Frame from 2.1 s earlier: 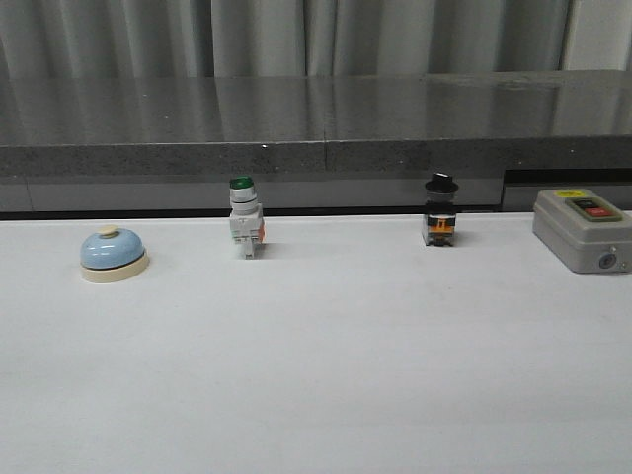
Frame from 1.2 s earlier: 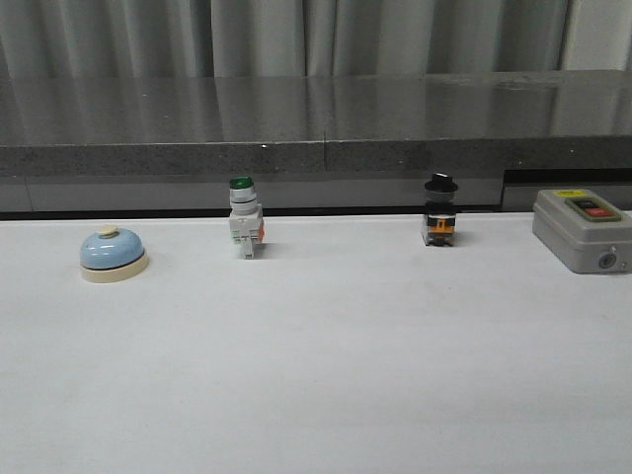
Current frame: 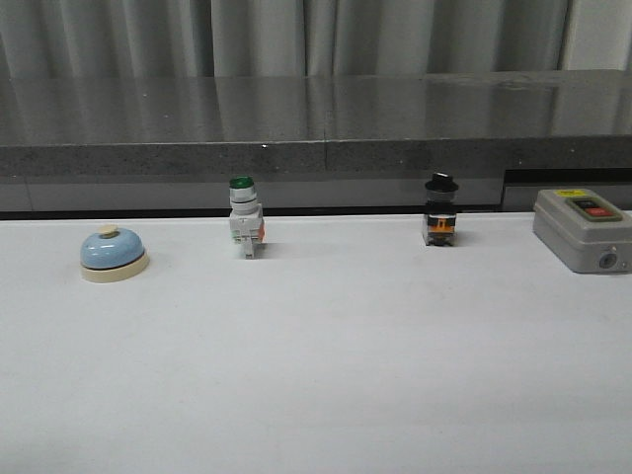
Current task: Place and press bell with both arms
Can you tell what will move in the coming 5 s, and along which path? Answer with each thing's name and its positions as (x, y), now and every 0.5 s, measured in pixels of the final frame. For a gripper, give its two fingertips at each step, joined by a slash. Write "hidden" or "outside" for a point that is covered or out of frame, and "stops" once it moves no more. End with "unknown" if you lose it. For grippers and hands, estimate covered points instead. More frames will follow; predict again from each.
blue bell with cream base: (114, 255) (114, 255) (114, 255) (114, 255) (114, 255) (126, 251) (188, 231) (250, 211) (313, 217) (365, 313) (367, 327)
robot's left gripper: outside outside (31, 126)/(99, 112) (78, 202)/(140, 194) (90, 256)/(150, 250) (99, 259)/(143, 256) (98, 249)/(138, 248) (134, 153)/(175, 150) (313, 223)/(357, 231) (349, 311)/(396, 328) (339, 322)/(408, 351)

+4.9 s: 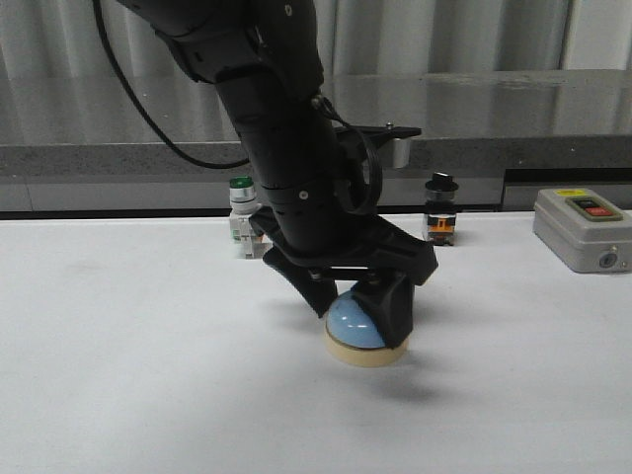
robot's left gripper: (345, 320)/(401, 344) (350, 255)/(424, 275) (195, 109)/(266, 102) outside outside stops

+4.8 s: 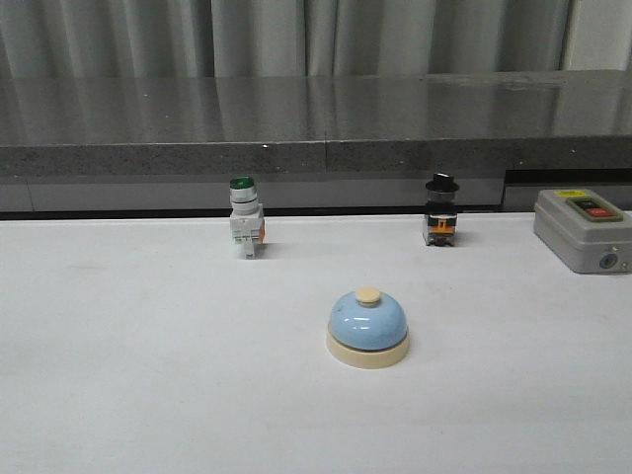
robot's right gripper: outside outside outside outside outside (525, 160)/(525, 160) (388, 225)/(388, 225) (371, 260)/(371, 260) (371, 266)/(371, 266) (379, 300)/(379, 300) (488, 115)/(488, 115)

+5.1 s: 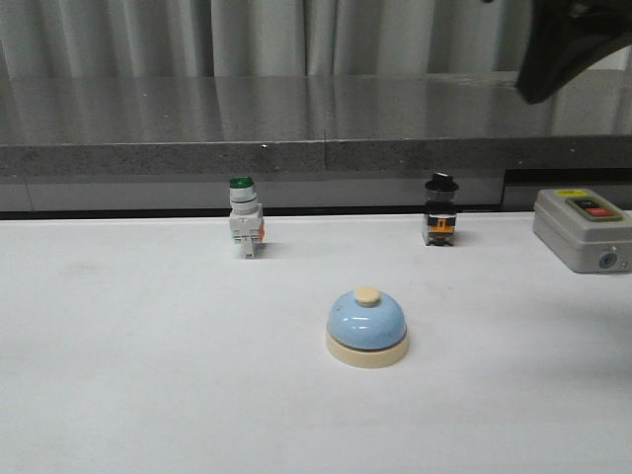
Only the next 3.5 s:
robot's right gripper: (541, 88)/(541, 88) outside outside stops

